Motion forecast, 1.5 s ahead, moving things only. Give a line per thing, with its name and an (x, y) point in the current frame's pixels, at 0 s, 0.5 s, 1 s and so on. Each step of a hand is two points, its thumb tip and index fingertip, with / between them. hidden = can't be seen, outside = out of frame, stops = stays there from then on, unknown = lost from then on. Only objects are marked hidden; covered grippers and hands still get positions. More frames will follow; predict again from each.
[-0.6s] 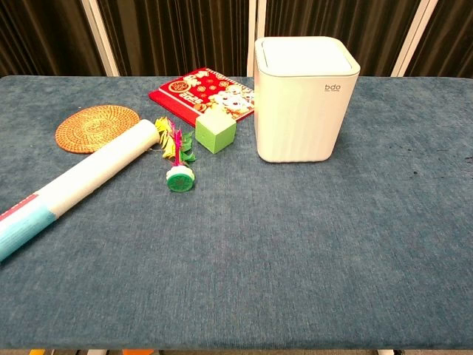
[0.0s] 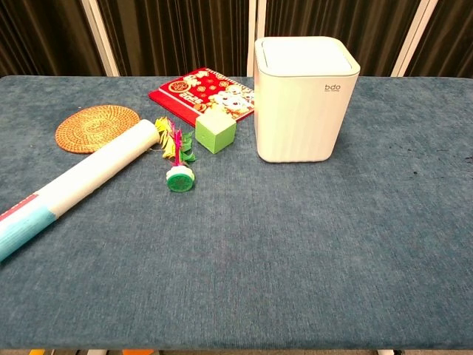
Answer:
right robot hand: outside (372, 87)/(329, 42) (341, 91)/(305, 54) outside

